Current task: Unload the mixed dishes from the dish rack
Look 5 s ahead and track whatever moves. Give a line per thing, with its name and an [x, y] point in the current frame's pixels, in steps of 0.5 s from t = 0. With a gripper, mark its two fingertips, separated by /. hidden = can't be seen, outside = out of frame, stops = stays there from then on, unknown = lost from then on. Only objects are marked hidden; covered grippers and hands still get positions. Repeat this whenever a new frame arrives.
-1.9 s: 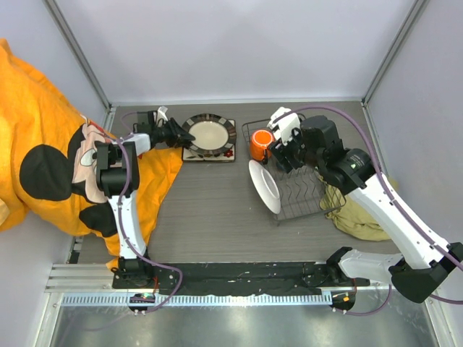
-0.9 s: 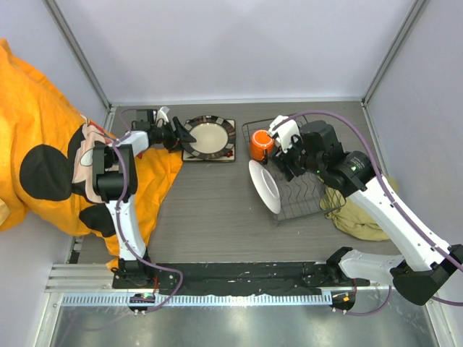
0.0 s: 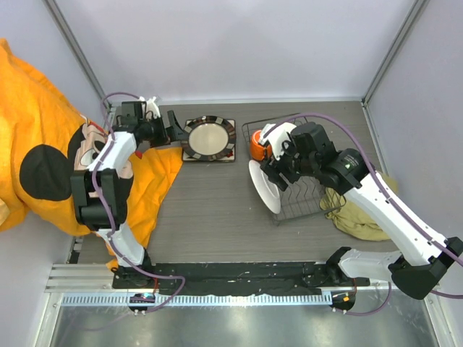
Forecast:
white plate with green lettered rim: [265, 187] [265, 187] [265, 187] [265, 187] [266, 186] [268, 184] [271, 181] [272, 176] [271, 168] [270, 162] [269, 153]
robot's left gripper: [170, 142]/[188, 137] [161, 149]/[181, 146] [155, 148]/[176, 147] [154, 150]/[176, 150] [154, 151]/[176, 151] [154, 154]/[176, 154] [154, 154]/[176, 154] [154, 153]/[176, 153] [154, 153]/[176, 153] [154, 151]/[176, 151] [176, 137]/[193, 142]
robot's right gripper: [270, 178]/[282, 160] [263, 186]/[276, 166] [254, 186]/[269, 167] [250, 188]/[264, 170] [255, 184]/[270, 166] [262, 181]/[273, 168] [267, 173]/[272, 168] [268, 162]/[269, 161] [266, 150]/[267, 149] [268, 145]/[269, 144] [272, 130]/[274, 129]

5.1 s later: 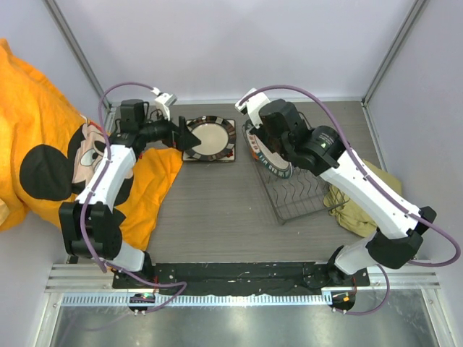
white plate with green lettered rim: [268, 150] [256, 160] [249, 176] [250, 177] [250, 176] [248, 169] [227, 136] [211, 116] [210, 125] [210, 128] [203, 130]
robot's left gripper: [186, 133]/[201, 141] [217, 135]/[224, 156] [228, 144]/[231, 167] [236, 164]/[236, 166] [236, 168]/[236, 170] [232, 160]/[233, 161] [212, 131]/[213, 132] [195, 120]/[196, 119] [196, 129]/[197, 128] [195, 132]/[196, 131] [190, 134]/[191, 133]
robot's right gripper: [269, 131]/[270, 130] [253, 143]/[255, 142] [244, 159]/[245, 157] [247, 160]/[248, 158] [244, 164]/[249, 151] [253, 157]/[263, 137] [262, 153]/[275, 135] [275, 139]/[292, 124] [282, 139]/[299, 125] [283, 141]/[301, 127] [283, 144]/[301, 129]

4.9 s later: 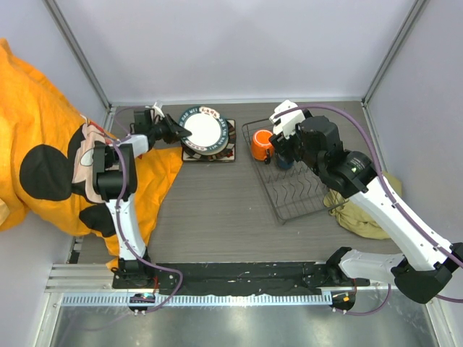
robot's left gripper: [190, 134]/[191, 133] [190, 137]/[191, 135] [189, 139]/[193, 135] [186, 142]/[193, 136] [183, 146]/[191, 140] [181, 147]/[190, 142] [179, 145]/[192, 139] [173, 143]/[191, 140] [170, 145]/[189, 145] stops
robot's right gripper: [283, 144]/[301, 129] [283, 144]/[301, 129] [283, 144]/[301, 130] [283, 146]/[301, 131] [282, 146]/[301, 132] [284, 147]/[303, 132] [283, 151]/[301, 137] [283, 158]/[302, 144] [282, 162]/[300, 149] [279, 161]/[296, 149] [280, 162]/[292, 153]

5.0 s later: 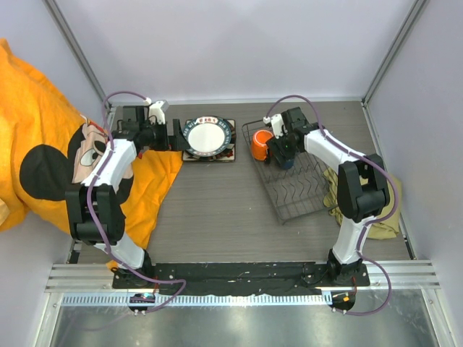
dark blue mug: [285, 158] [285, 158] [287, 146] [278, 152] [264, 160] [251, 156] [246, 151] stops
robot's left gripper: [170, 145]/[189, 146] [171, 146]/[190, 146] [177, 144]/[194, 145] [209, 142]/[219, 155] [230, 154]/[233, 176] [236, 149]/[240, 173] [237, 143]/[242, 164] [240, 142]/[242, 155] [242, 145]/[242, 148] stops
robot's right gripper: [280, 162]/[292, 153] [280, 163]/[293, 153] [282, 148]/[295, 138] [278, 154]/[289, 140] [265, 172]/[271, 157] [249, 159]/[253, 146] [245, 156]/[246, 145] [245, 156]/[244, 146] [246, 154]/[245, 144] [246, 156]/[246, 146] [249, 155]/[249, 145]

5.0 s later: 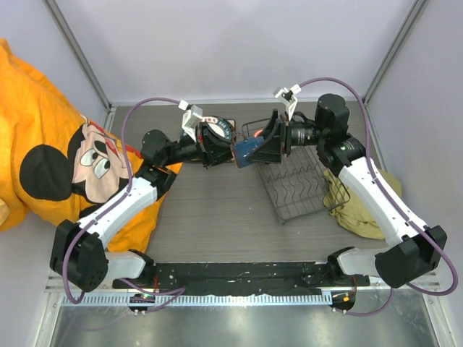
dark blue mug: [248, 151] [248, 152] [243, 169] [235, 168] [209, 170] [190, 175] [188, 178] stops
robot's left gripper: [242, 148]/[242, 150] [240, 151]/[240, 153] [235, 161]/[236, 162] [229, 156]/[230, 157] [203, 161]/[204, 162] [184, 168]/[185, 169] [182, 171]/[183, 172] [180, 173]/[184, 177] [175, 165]/[188, 175] [173, 156]/[191, 170] [173, 154]/[191, 168]
robot's right gripper: [249, 155]/[249, 145] [251, 153]/[252, 143] [256, 139]/[261, 128] [260, 141]/[266, 127] [264, 142]/[275, 129] [271, 142]/[285, 129] [277, 142]/[294, 130] [279, 143]/[296, 133] [270, 153]/[285, 143] [267, 158]/[280, 149] [265, 158]/[276, 152]

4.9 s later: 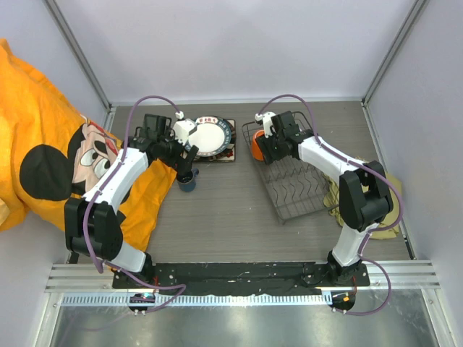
orange mug: [263, 145] [263, 145] [263, 145] [262, 144] [261, 137] [254, 118] [239, 126] [234, 129] stops
robot's left gripper: [173, 154]/[191, 168] [173, 154]/[191, 168] [173, 156]/[191, 170] [173, 157]/[192, 170] [175, 156]/[193, 169] [187, 145]/[204, 158] [200, 129]/[215, 144] [210, 125]/[221, 139] [216, 125]/[225, 136] [223, 128]/[227, 133] [227, 130]/[229, 132]
robot's right gripper: [265, 159]/[277, 152] [264, 159]/[274, 154] [265, 158]/[271, 154] [268, 156]/[271, 155] [269, 150]/[272, 149] [263, 133]/[266, 132] [247, 143]/[248, 142] [240, 145]/[240, 145] [240, 144]/[240, 143] [238, 147]/[238, 146] [237, 149]/[236, 149]

